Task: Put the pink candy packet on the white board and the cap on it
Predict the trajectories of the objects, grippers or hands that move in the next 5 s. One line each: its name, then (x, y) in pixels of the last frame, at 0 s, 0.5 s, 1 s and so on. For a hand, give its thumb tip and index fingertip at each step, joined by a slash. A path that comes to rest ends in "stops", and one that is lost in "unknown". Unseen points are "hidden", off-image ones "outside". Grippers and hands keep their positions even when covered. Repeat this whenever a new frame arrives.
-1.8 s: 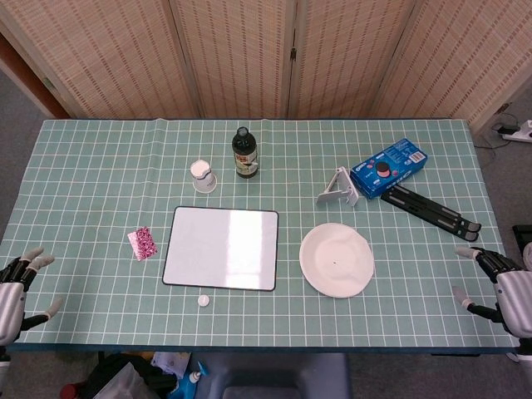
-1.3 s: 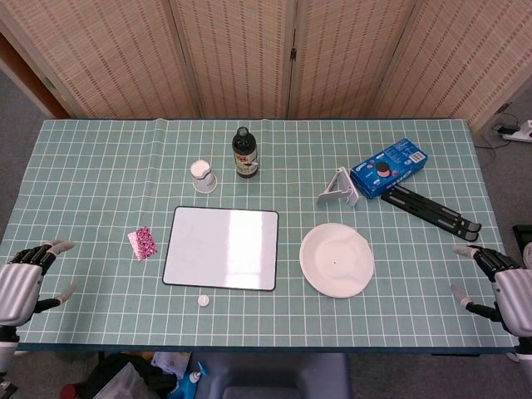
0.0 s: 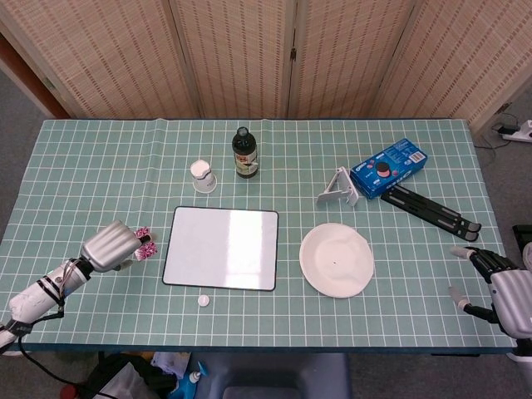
pink candy packet: (142, 244) (142, 244) (142, 244) (142, 244) (141, 245) (135, 252) stops
left hand: (131, 262)/(152, 238) (136, 259)/(156, 237) (131, 256)/(155, 230) (136, 255)/(160, 230) (130, 256)/(152, 235) (121, 256)/(141, 234) (118, 260)/(138, 231) (117, 269)/(137, 238) (118, 266)/(139, 236) (121, 264)/(141, 237) (122, 263)/(142, 238)

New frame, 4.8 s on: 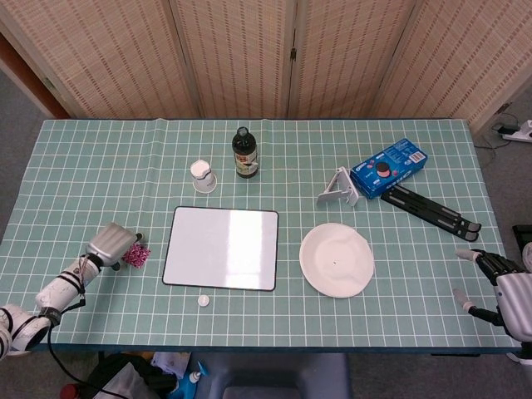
pink candy packet: (134, 254) (134, 254) (133, 256) (134, 251) (160, 252) (192, 254) (201, 251) stops
left hand: (121, 263)/(141, 238) (123, 263)/(142, 239) (124, 263)/(142, 240) (123, 260)/(141, 235) (150, 261)/(167, 236) (183, 263)/(200, 238) (189, 266)/(209, 239) (183, 282)/(204, 260) (186, 305)/(208, 286) (192, 308)/(215, 292) (197, 307)/(217, 291)

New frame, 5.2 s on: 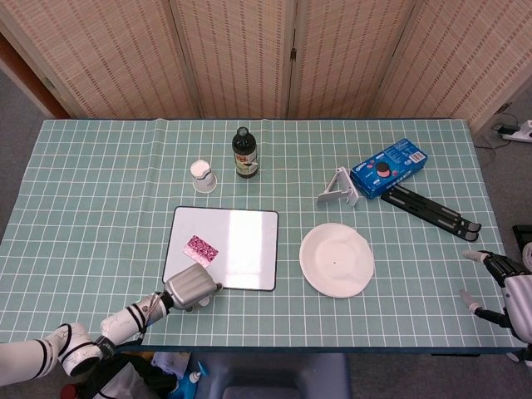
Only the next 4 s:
small white cap: (204, 300) (204, 300) (203, 300) (199, 296) (193, 274) (197, 257) (200, 253) stops
left hand: (198, 306)/(217, 291) (198, 305)/(214, 292) (197, 305)/(212, 293) (193, 301)/(208, 289) (192, 280)/(202, 266) (193, 264)/(203, 249) (194, 258)/(206, 239) (195, 254)/(209, 229) (148, 244)/(154, 214)

